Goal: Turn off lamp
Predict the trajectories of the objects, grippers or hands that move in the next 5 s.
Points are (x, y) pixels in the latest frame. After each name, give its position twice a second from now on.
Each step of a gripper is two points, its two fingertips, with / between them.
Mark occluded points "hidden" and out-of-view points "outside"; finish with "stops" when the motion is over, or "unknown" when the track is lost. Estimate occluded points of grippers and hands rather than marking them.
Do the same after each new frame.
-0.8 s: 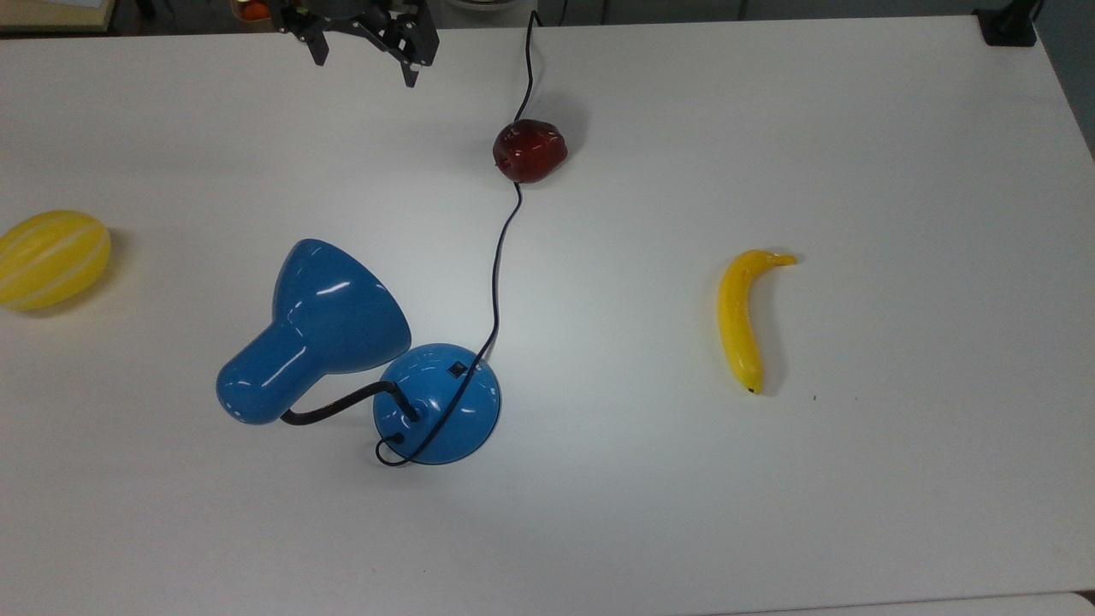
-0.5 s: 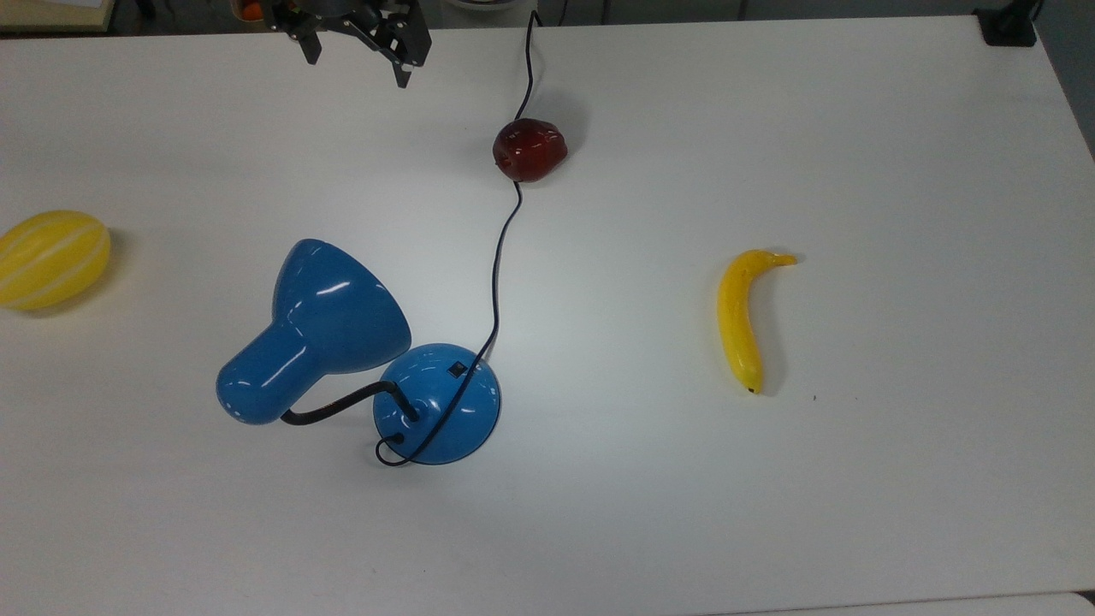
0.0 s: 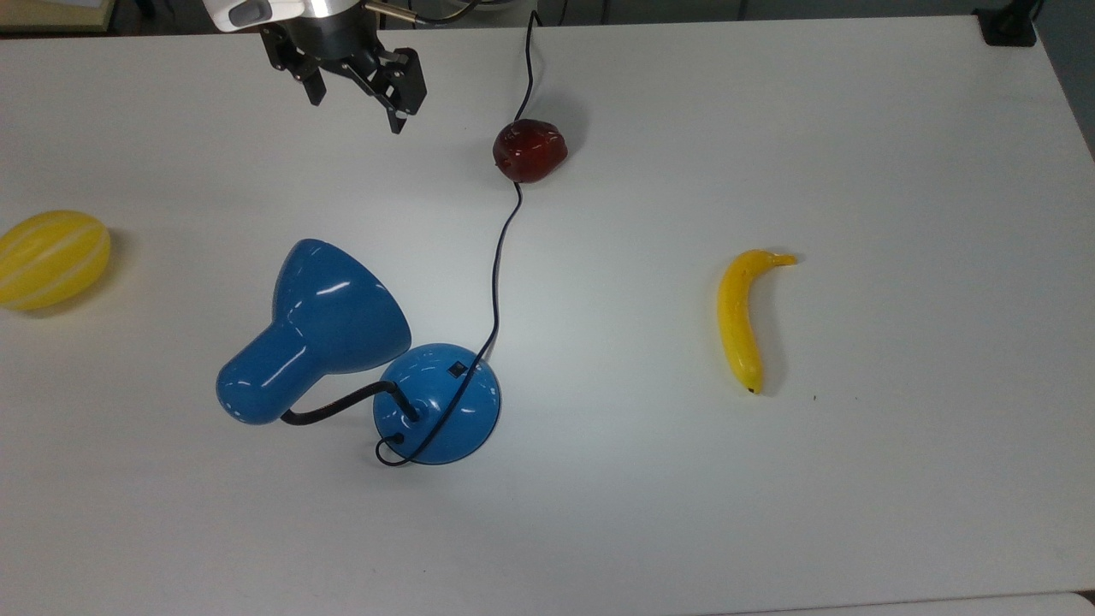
gripper: (326, 102)/(398, 127) (370, 178)/(391, 185) (416, 291)/(416, 291) (442, 335)/(443, 335) (463, 357)/(464, 357) (466, 366)/(467, 366) (466, 367)/(467, 368) (453, 324)/(454, 325) (425, 205)/(430, 206) (344, 126)/(402, 138) (305, 85)/(389, 105)

